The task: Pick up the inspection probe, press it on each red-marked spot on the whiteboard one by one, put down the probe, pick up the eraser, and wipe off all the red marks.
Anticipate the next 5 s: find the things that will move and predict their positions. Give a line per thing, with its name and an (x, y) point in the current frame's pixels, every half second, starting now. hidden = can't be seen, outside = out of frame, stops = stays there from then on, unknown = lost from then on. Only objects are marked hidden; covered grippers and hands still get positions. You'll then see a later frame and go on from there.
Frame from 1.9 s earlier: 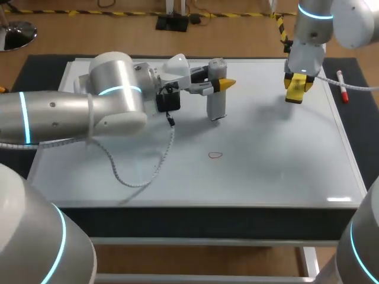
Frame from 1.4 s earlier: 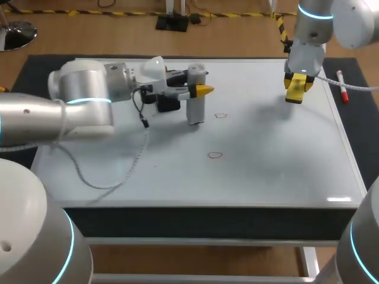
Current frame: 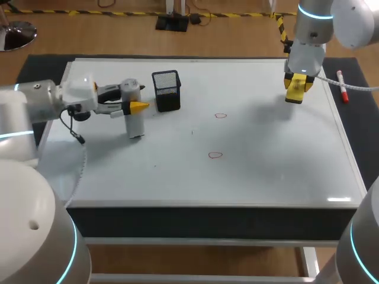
grey inspection probe: (133, 108) (123, 112) stops
yellow whiteboard eraser: (297, 86) (297, 86) (269, 86) (245, 98) (220, 109) (214, 111) (216, 114) (220, 114) (228, 113) (235, 110) (224, 111)
robot's left gripper: (141, 94) (131, 97) stops
robot's right gripper: (297, 87) (297, 87) (269, 86) (236, 99) (217, 110) (213, 110) (216, 113) (220, 113) (228, 112) (240, 108) (231, 100)

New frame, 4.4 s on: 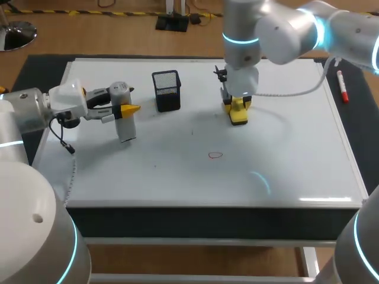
grey inspection probe: (123, 112) (123, 112) (123, 112) (123, 112) (123, 112) (123, 112) (123, 112) (123, 112) (123, 112) (159, 125) (179, 127)
yellow whiteboard eraser: (237, 110) (227, 111) (216, 111) (220, 112) (232, 110) (250, 102) (269, 92) (287, 82) stops
robot's left gripper: (131, 97) (131, 97) (131, 97) (131, 97) (131, 97) (131, 97) (131, 97) (131, 97) (131, 97) (167, 112) (202, 114)
robot's right gripper: (238, 109) (234, 100) (216, 109) (217, 113) (232, 110) (245, 102) (272, 88) (287, 83) stops

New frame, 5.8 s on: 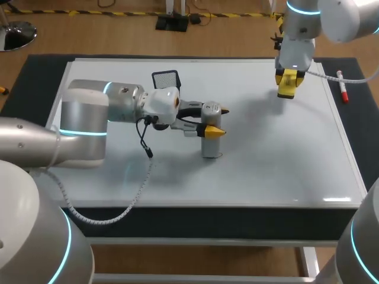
grey inspection probe: (211, 130) (212, 130) (214, 130) (208, 127) (186, 121) (157, 114) (145, 111) (137, 108) (131, 105) stops
yellow whiteboard eraser: (288, 82) (288, 82) (288, 82) (288, 82) (288, 82) (288, 82) (288, 82) (288, 82) (286, 89) (273, 119) (257, 143)
robot's left gripper: (222, 119) (225, 120) (226, 120) (222, 117) (196, 107) (165, 101) (145, 92) (138, 91) stops
robot's right gripper: (289, 83) (289, 83) (289, 83) (289, 83) (289, 83) (289, 83) (289, 83) (289, 83) (285, 85) (273, 121) (258, 145)

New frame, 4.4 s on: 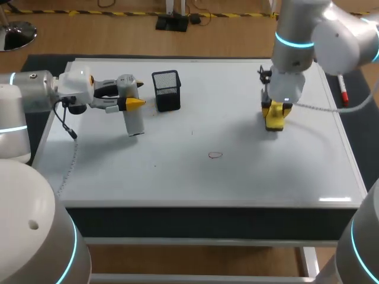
yellow whiteboard eraser: (275, 114) (263, 141) (235, 150) (216, 153) (212, 155) (219, 153) (231, 150) (244, 142) (256, 131) (254, 127) (244, 111)
robot's right gripper: (275, 114) (263, 140) (237, 150) (215, 150) (210, 153) (220, 152) (232, 148) (245, 142) (256, 131) (256, 130) (243, 110)

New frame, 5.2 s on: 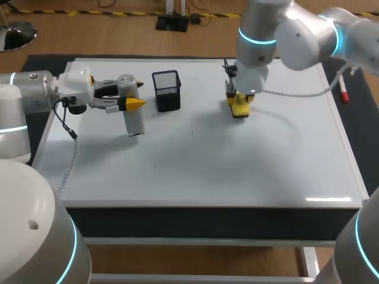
grey inspection probe: (131, 105) (131, 105) (131, 105) (131, 105) (131, 105) (131, 105) (131, 105) (131, 104) (135, 78) (146, 56) (157, 52)
yellow whiteboard eraser: (239, 102) (236, 92) stops
robot's left gripper: (139, 91) (139, 91) (139, 91) (139, 91) (139, 91) (139, 91) (139, 91) (139, 91) (143, 65) (154, 41) (171, 34)
robot's right gripper: (239, 102) (236, 91) (236, 91) (235, 91) (245, 82) (259, 60) (276, 44) (281, 45) stops

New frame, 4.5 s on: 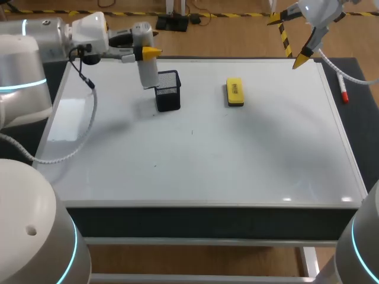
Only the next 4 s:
grey inspection probe: (146, 56) (157, 52) (166, 50) (166, 57) (166, 64) (166, 70) (166, 75) stops
robot's left gripper: (154, 41) (171, 34) (175, 36) (173, 42) (175, 51) (174, 59) (174, 62) stops

